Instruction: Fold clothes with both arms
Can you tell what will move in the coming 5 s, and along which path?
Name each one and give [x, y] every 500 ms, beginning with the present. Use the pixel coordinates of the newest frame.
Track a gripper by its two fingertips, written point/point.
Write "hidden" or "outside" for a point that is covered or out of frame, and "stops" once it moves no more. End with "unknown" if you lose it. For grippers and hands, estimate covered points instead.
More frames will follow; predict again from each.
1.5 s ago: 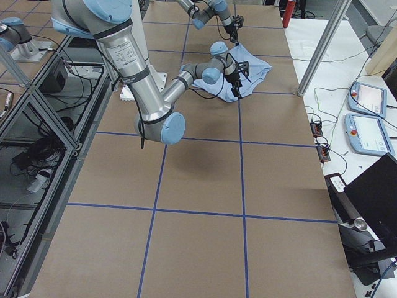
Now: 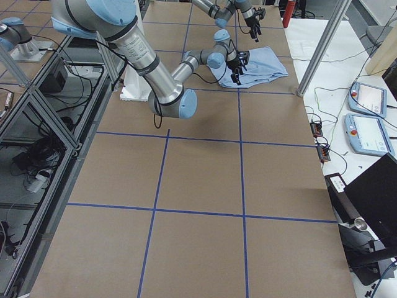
light blue shirt: [249, 68] [250, 68] [250, 68] [250, 68] [250, 68] [250, 68] [250, 68] [240, 75] [230, 83] [224, 87] [220, 89]
robot's right gripper: [242, 75]/[239, 85] [239, 78]/[236, 85] [235, 81]/[233, 87] [234, 82]/[233, 88] [234, 83]/[232, 88] [234, 85]/[233, 87] [233, 86]/[233, 86] [230, 87]/[230, 87] [207, 94]/[207, 94] [189, 100]/[189, 101] [187, 93]/[186, 100]

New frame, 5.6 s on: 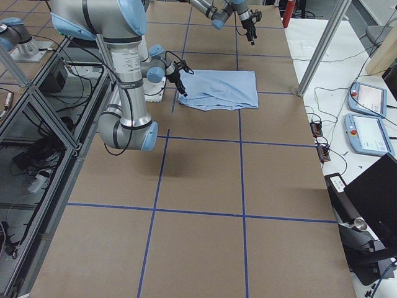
robot's left gripper: [255, 40]/[253, 46] [255, 40]/[253, 46] [255, 40]/[253, 46] [255, 40]/[253, 46] [255, 40]/[253, 46] [255, 40]/[253, 46] [255, 40]/[253, 46] [250, 43]/[248, 48] [221, 52]/[220, 54] [196, 63]/[197, 65] [185, 71]/[186, 73]
robot's right gripper: [184, 90]/[186, 96] [185, 93]/[187, 96] [186, 95]/[186, 96] [187, 95]/[187, 95] [191, 98]/[191, 98] [181, 103]/[181, 104] [181, 100]/[180, 104] [193, 80]/[191, 92] [198, 77]/[194, 90] [201, 79]/[195, 92] [201, 79]/[196, 92]

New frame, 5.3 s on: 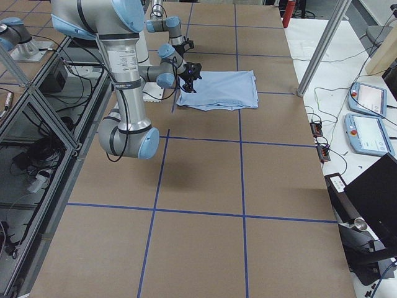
robot's left gripper: [183, 71]/[184, 74] [181, 73]/[182, 76] [180, 74]/[181, 76] [181, 75]/[181, 75] [180, 75]/[180, 75] [180, 75]/[180, 75] [181, 75]/[181, 75] [181, 75]/[181, 75] [181, 75]/[181, 75] [181, 75]/[181, 75] [178, 66]/[179, 66]
robot's right gripper: [201, 80]/[196, 92] [201, 80]/[196, 93] [201, 81]/[196, 93] [202, 86]/[195, 97] [196, 92]/[190, 100] [185, 95]/[179, 103] [183, 95]/[176, 102] [185, 94]/[178, 101] [186, 96]/[181, 101] [184, 98]/[183, 99] [184, 88]/[184, 89]

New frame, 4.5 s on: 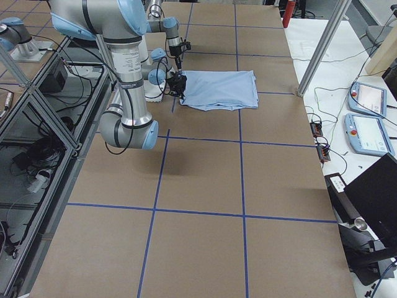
light blue shirt: [218, 90] [212, 86] [207, 83] [210, 85] [213, 86] [216, 88] [219, 89] [220, 89] stops
robot's left gripper: [181, 75]/[181, 75] [178, 66]/[178, 66] [173, 47]/[173, 47] [187, 49]/[187, 49] [208, 56]/[208, 56] [221, 67]/[221, 68] [225, 68]/[225, 69] [230, 65]/[230, 65] [230, 64]/[230, 65] [230, 59]/[229, 64] [229, 58]/[229, 64]
robot's right gripper: [184, 98]/[183, 99] [184, 87]/[184, 88] [178, 74]/[178, 75] [192, 72]/[192, 73] [213, 80]/[212, 80] [222, 89]/[222, 90] [226, 90]/[225, 90] [228, 89]/[228, 90] [230, 89]/[227, 93] [224, 82]/[220, 92] [226, 92]/[223, 101]

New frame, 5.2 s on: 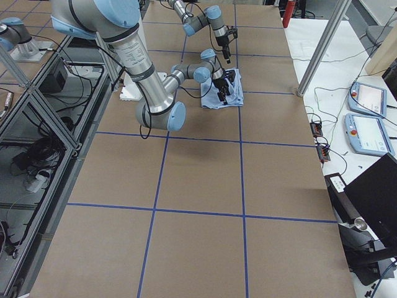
light blue shirt: [222, 89] [226, 92] [230, 96] [230, 96] [230, 96] [230, 96] [231, 95] [233, 92] [236, 89] [237, 88] [238, 86]
robot's left gripper: [229, 58]/[229, 64] [229, 58]/[229, 64] [229, 61]/[229, 67] [236, 72]/[238, 75] [239, 74]/[241, 77] [239, 76]/[240, 78] [239, 77]/[240, 78] [241, 76]/[241, 76] [249, 69]/[249, 70] [252, 67]/[252, 67] [248, 50]/[247, 55]
robot's right gripper: [229, 96]/[227, 105] [247, 107]/[245, 115] [251, 93]/[249, 102] [249, 88]/[247, 98] stops

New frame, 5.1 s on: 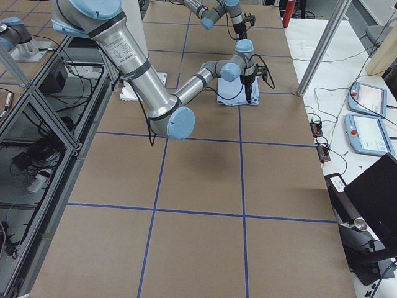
robot's left gripper: [247, 47]/[246, 52] [240, 19]/[235, 26] outside/[229, 3] outside/[221, 1] outside/[215, 1] outside stops
robot's right gripper: [249, 91]/[249, 103] [251, 112]/[254, 125] [240, 150]/[244, 167] [219, 176]/[219, 196] [214, 181]/[212, 201] [211, 175]/[208, 195] [208, 175]/[204, 194] [203, 181]/[199, 202] stops

